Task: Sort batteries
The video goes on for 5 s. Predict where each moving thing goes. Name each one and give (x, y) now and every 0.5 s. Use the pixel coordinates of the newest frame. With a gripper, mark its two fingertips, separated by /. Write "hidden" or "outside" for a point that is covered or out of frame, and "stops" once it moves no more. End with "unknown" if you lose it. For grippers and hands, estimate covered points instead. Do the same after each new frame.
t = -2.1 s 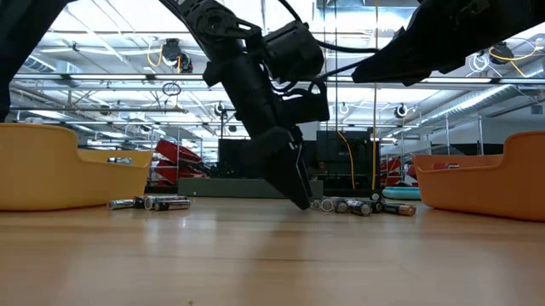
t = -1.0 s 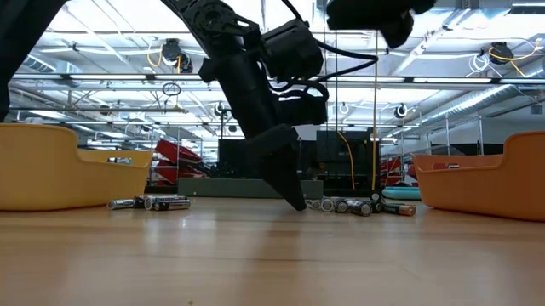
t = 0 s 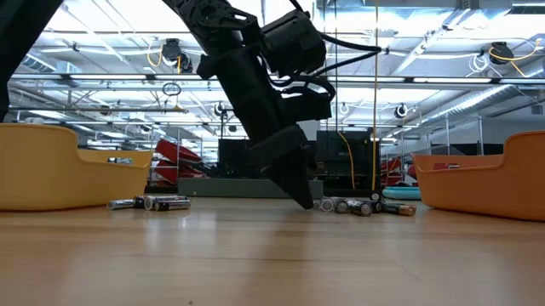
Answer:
slim silver battery: (314, 204) (311, 203) (308, 202) (309, 202) (307, 203) (300, 203) (294, 204) (286, 204) (277, 205) (267, 206) (239, 208)
robot's left gripper: (304, 194)/(310, 206) (306, 186)/(315, 199) (293, 189)/(298, 206) (297, 181)/(304, 193) (296, 183)/(311, 188) (288, 202)/(316, 202) (280, 197)/(305, 201) (283, 166)/(305, 169) (281, 183)/(303, 193) (278, 202)/(298, 218) (270, 159)/(279, 174)
robot's right gripper: outside outside outside outside outside/(419, 2) (418, 17)/(420, 17) (419, 21)/(420, 23) (421, 30)/(423, 31) (424, 39)/(425, 40) (424, 41)/(425, 42) (429, 47)/(431, 47)

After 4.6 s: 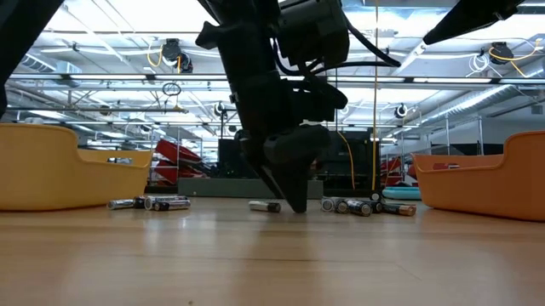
slim silver battery: (265, 207) (232, 209) (202, 211) (191, 212) (206, 211) (221, 210) (192, 173) (131, 120) (86, 151) hidden hidden
robot's left gripper: (277, 202)/(295, 219) (250, 152)/(245, 170) (215, 181)/(179, 212) (192, 218)/(172, 229) (196, 231)/(192, 233) (219, 220)/(217, 222) (195, 173)/(193, 174) (132, 122)/(131, 122) (77, 160)/(76, 161) (68, 163)/(65, 165) (66, 157)/(58, 163)
robot's right gripper: (423, 41)/(424, 41) (434, 49)/(436, 49) (431, 41)/(434, 42) (429, 42)/(432, 42) (415, 4)/(418, 9) (395, 5)/(399, 10) (388, 81)/(392, 85) (367, 105)/(372, 108) (365, 109)/(370, 112) (362, 112)/(366, 115) (362, 113)/(366, 116)

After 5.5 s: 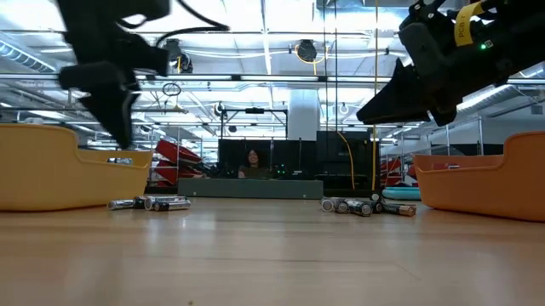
silver and black battery: (327, 205) (327, 205) (327, 205) (327, 205) (327, 205) (327, 205) (327, 205) (292, 188) (237, 169) (141, 160) hidden
robot's left gripper: (133, 144)/(129, 148) (234, 155)/(231, 159) (295, 168)/(295, 173) (322, 183)/(323, 187) (323, 182)/(322, 190) (329, 191)/(329, 199) (327, 207)/(327, 216) (313, 210)/(314, 215) (238, 150)/(237, 151) (134, 156)/(131, 160) (86, 179)/(81, 185)
robot's right gripper: (358, 117)/(362, 120) (357, 117)/(361, 120) (368, 114)/(372, 118) (376, 116)/(379, 120) (375, 127)/(379, 130) (375, 135)/(379, 137) (376, 135)/(379, 137) (371, 127)/(374, 130) (355, 135)/(357, 136) (367, 135)/(368, 136) (368, 137)/(369, 138)

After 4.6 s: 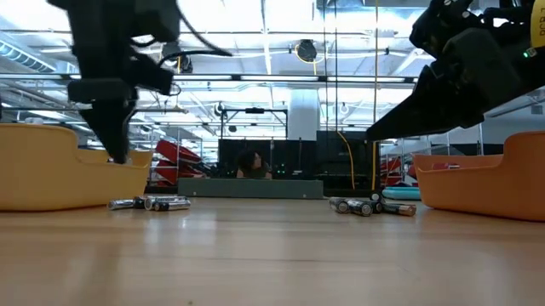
silver and black battery: (339, 205) (339, 205) (339, 205) (339, 205) (339, 205) (339, 205) (339, 205) (339, 205) (340, 205) (319, 205) (267, 205)
robot's left gripper: (123, 159)/(120, 164) (87, 179)/(82, 185) (89, 177)/(82, 186) (151, 138)/(151, 137) (270, 147)/(272, 145) (318, 165)/(337, 165) (325, 184)/(354, 181) (332, 172)/(364, 166) (320, 176)/(349, 176) (315, 192)/(344, 195) (284, 175)/(307, 181)
robot's right gripper: (367, 135)/(368, 136) (368, 137)/(369, 138) (369, 138)/(369, 139) (382, 144)/(382, 146) (385, 130)/(386, 134) (384, 125)/(386, 130) (390, 135)/(392, 139) (392, 138)/(393, 141) (392, 138)/(393, 141) (393, 139)/(394, 142) (399, 141)/(400, 143)

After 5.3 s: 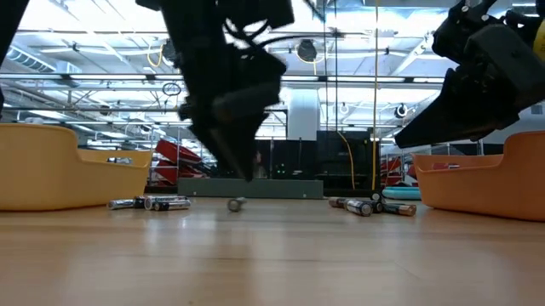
silver and black battery: (236, 204) (195, 203) (195, 203) (200, 202) (198, 136) (103, 114) hidden hidden hidden hidden hidden
slim silver battery: (172, 205) (172, 205) (172, 205) (159, 204) (158, 203) (163, 204) (167, 205) (168, 205) stops
silver Energizer battery: (165, 202) (165, 202) (165, 202) (155, 201) (142, 201) (140, 201) (144, 201) (149, 201) (155, 201) (150, 201) (144, 201)
slim silver battery: (123, 204) (123, 204) (123, 204) (112, 203) (101, 203) stops
black and copper battery: (150, 202) (150, 202) (150, 202) (144, 201) (138, 201) stops
robot's left gripper: (232, 171)/(251, 178) (193, 197)/(208, 209) (187, 205)/(197, 215) (196, 210)/(197, 212) (199, 140)/(199, 141) (111, 121)/(111, 121) (64, 178)/(65, 179) (111, 142)/(116, 140) (175, 162)/(177, 164) (169, 191)/(161, 201) (165, 204)/(155, 215)
robot's right gripper: (397, 141)/(398, 143) (394, 137)/(395, 139) (393, 136)/(394, 139) (393, 136)/(394, 139) (391, 141)/(392, 142) (386, 141)/(387, 142) (377, 136)/(378, 139) (374, 135)/(374, 138) stops

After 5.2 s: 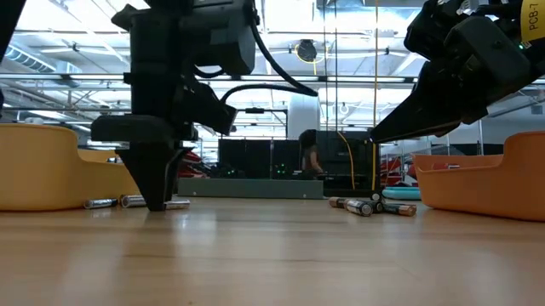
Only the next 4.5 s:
slim silver battery: (171, 205) (162, 174) (153, 144) (89, 133) hidden hidden hidden hidden hidden hidden
silver Energizer battery: (359, 207) (359, 207) (359, 207) (359, 207) (359, 207) (359, 207) (359, 207) (351, 207) (310, 204) (284, 203)
robot's left gripper: (166, 210)/(160, 217) (180, 212)/(179, 213) (187, 174)/(187, 175) (86, 136)/(86, 136) (62, 176)/(62, 177) (148, 129)/(151, 129) (237, 155)/(239, 156) (251, 183)/(255, 186) (259, 183)/(265, 183) (269, 178)/(279, 177)
robot's right gripper: (372, 136)/(372, 139) (372, 136)/(372, 139) (377, 137)/(376, 139) (376, 136)/(376, 138) (375, 135)/(375, 138) (378, 143)/(377, 145) (377, 192)/(376, 187) (371, 210)/(369, 202) (350, 203)/(349, 195) (363, 204)/(361, 196)

